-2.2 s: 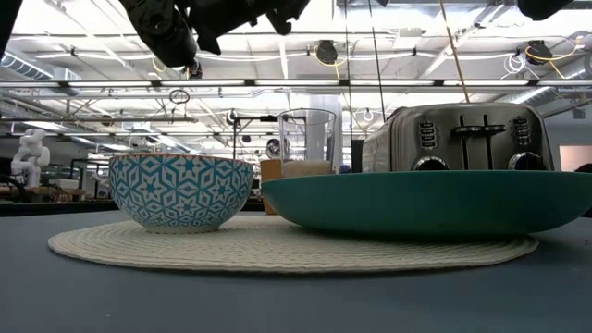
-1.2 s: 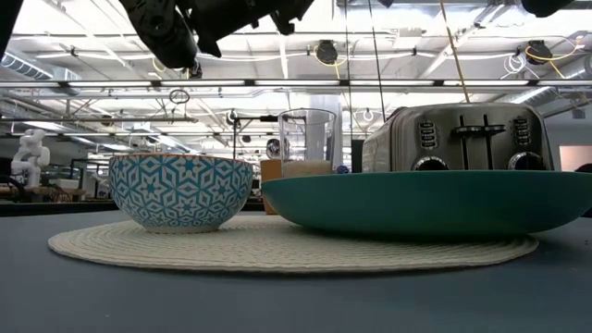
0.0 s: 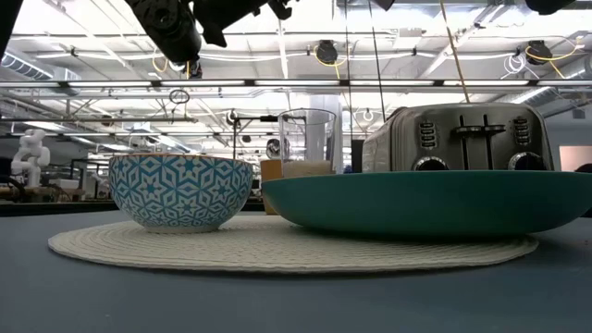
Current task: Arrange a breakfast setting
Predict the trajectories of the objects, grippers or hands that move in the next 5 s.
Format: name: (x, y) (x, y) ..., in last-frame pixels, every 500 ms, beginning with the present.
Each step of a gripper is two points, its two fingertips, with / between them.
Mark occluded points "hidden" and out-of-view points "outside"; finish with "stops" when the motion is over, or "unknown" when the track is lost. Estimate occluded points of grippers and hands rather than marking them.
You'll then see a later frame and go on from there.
pink strawberry yogurt cereal box: (384, 3) (383, 3) (383, 3) (380, 4) (376, 4) (372, 4) (356, 3) (322, 3) (273, 20) (232, 39) (210, 53)
robot's left gripper: outside outside outside outside outside outside outside outside outside (209, 14)/(214, 6) (196, 13)/(202, 8)

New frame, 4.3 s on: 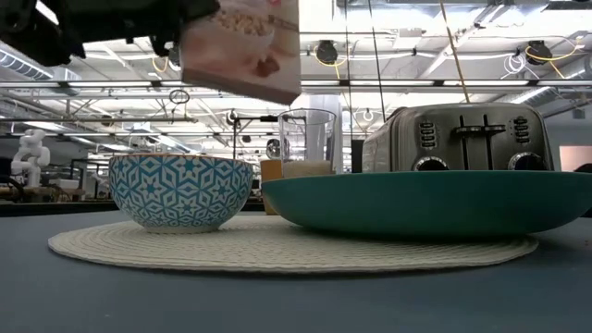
pink strawberry yogurt cereal box: (241, 33) (219, 47) (196, 61) (186, 76) (184, 92) (183, 108) (184, 117) (187, 122) (191, 126) stops
robot's left gripper: (214, 11)/(219, 0) (204, 16)/(209, 9) (182, 23)/(188, 18) (164, 69)/(171, 65) (170, 103)/(177, 100) (171, 117)/(179, 116) (169, 137)/(176, 136) (165, 152)/(173, 150) stops

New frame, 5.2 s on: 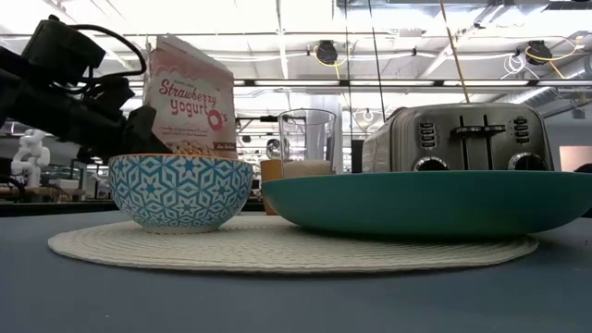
robot's left gripper: (158, 157)/(173, 154) (160, 159)/(176, 155) (163, 165)/(180, 158) (161, 169)/(177, 160) (150, 168)/(165, 158) (151, 122)/(157, 108) (175, 42)/(153, 14) (194, 57)/(178, 33) stops
robot's right gripper: outside outside outside outside outside outside outside (390, 12)/(414, 27) (385, 48)/(408, 55) (386, 93)/(410, 96) (384, 121)/(408, 119)

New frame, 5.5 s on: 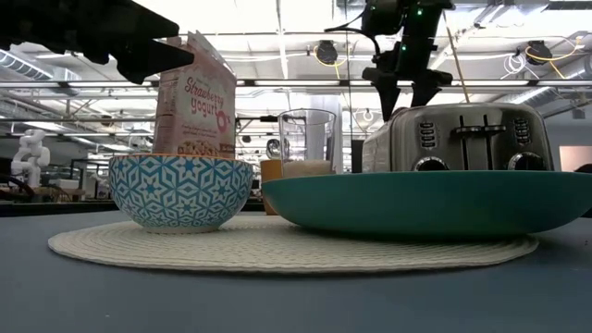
toasted bagel half: hidden hidden hidden hidden hidden hidden hidden hidden (402, 101) (400, 56) (389, 30)
robot's right gripper: (389, 121)/(413, 119) (388, 121)/(412, 119) (387, 120)/(410, 119) (388, 114)/(411, 113) (390, 115)/(412, 113) (393, 118)/(407, 116) (395, 120)/(404, 119) (397, 119)/(403, 118) (402, 93)/(407, 94) (403, 40)/(407, 45) (387, 10)/(389, 18)

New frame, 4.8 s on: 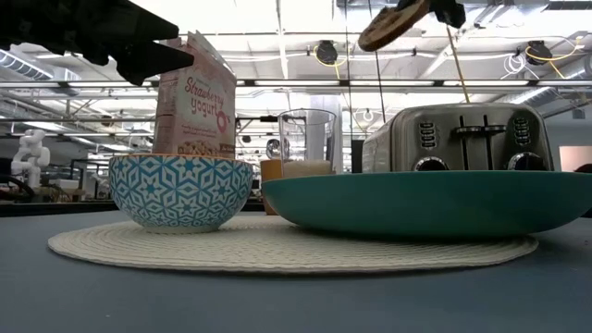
toasted bagel half: (394, 25) (381, 38) (367, 52) (360, 88) (358, 140) (358, 165) (359, 185) (358, 191) hidden hidden hidden
robot's right gripper: (398, 16)/(401, 23) (371, 11)/(373, 21) (353, 31)/(354, 42) (353, 73)/(353, 84) (350, 127)/(350, 137) (348, 149)/(349, 158) (353, 185)/(354, 192) (353, 182)/(355, 194) (350, 177)/(353, 197) (375, 99)/(376, 127) (439, 32)/(429, 85)

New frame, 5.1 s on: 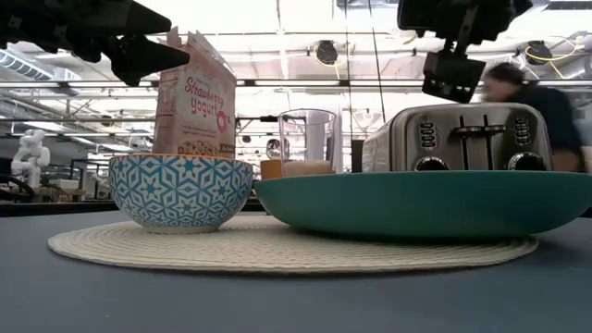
robot's right gripper: (449, 19)/(433, 81) outside/(459, 73) outside outside outside outside outside outside outside outside outside

